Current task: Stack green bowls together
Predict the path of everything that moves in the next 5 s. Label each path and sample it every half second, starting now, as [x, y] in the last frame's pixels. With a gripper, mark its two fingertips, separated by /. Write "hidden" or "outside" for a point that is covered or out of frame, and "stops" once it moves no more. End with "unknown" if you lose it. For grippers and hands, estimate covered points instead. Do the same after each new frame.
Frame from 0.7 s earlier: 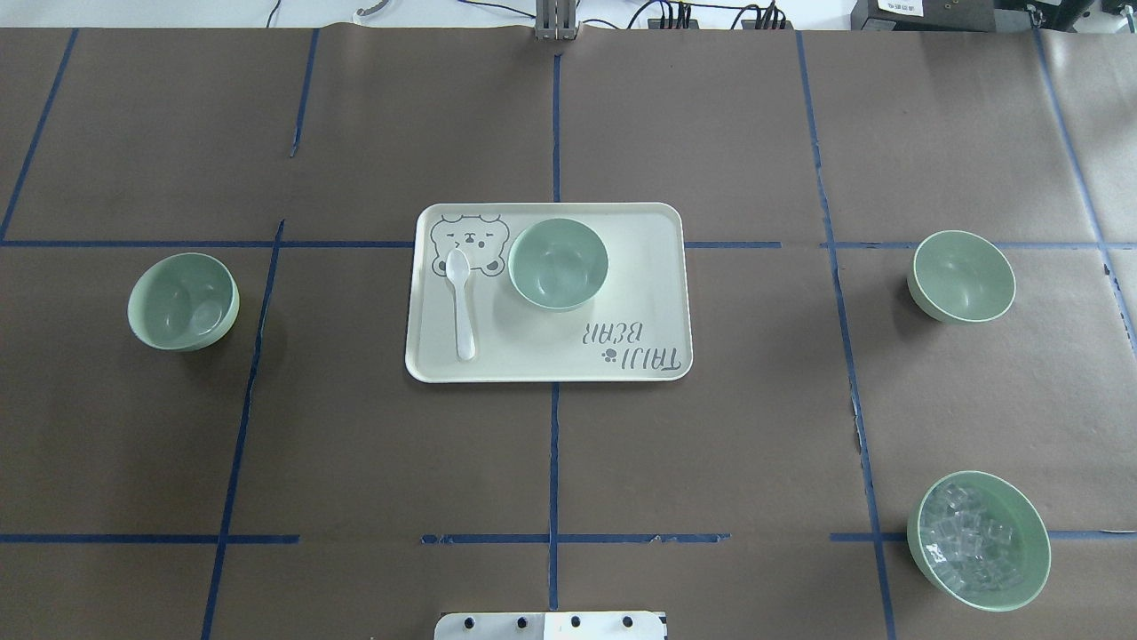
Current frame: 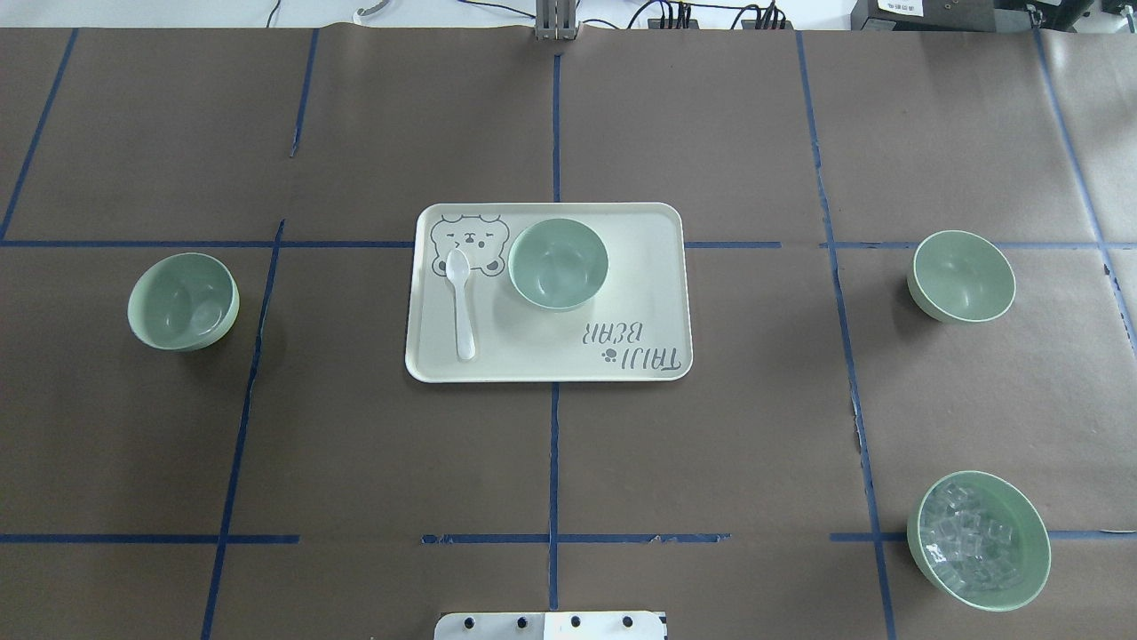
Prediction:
green bowl: [961, 277] [961, 277] [961, 277] [961, 277] [935, 260] [888, 240] [739, 219] [643, 218] [583, 220] [557, 231] [553, 249]
green bowl: [183, 302] [183, 302] [183, 302] [183, 302] [183, 302] [183, 302] [183, 302] [183, 302] [186, 301] [199, 297] [213, 282]
robot's left gripper: outside outside outside outside outside outside [46, 263]/[106, 269] [104, 295]/[157, 301] [145, 301]/[160, 303] [157, 296]/[160, 297] [170, 282]/[173, 283]
robot's right gripper: outside outside [1002, 254]/[1058, 255] [966, 273]/[1017, 274] [980, 276]/[986, 276] [922, 247]/[924, 247] [780, 237]/[783, 238] [686, 240]/[689, 241] [625, 242]/[628, 243] [602, 255]/[605, 256] [595, 268]/[597, 269]

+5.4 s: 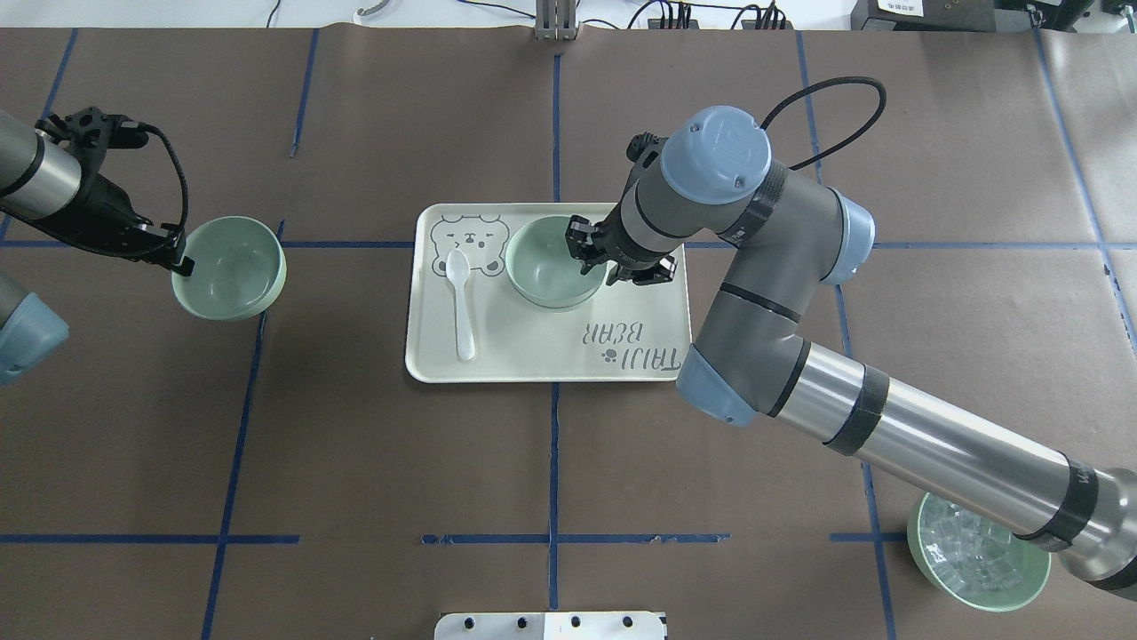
green bowl: [229, 268] [309, 215] [489, 223] [552, 236] [565, 247] stops
robot's left gripper: [186, 269]/[189, 269] [258, 226]/[262, 225] [456, 247]/[459, 246] [510, 246]/[512, 245] [514, 262]/[518, 261] [453, 233]/[503, 221] [225, 181]/[292, 182] outside outside outside outside
robot's right gripper: [587, 269]/[606, 277] [580, 231]/[639, 258] [716, 203]/[776, 229] [781, 221]/[842, 240] [786, 221]/[846, 240] [797, 208]/[857, 228] [924, 189]/[986, 203] [1104, 193]/outside outside stops

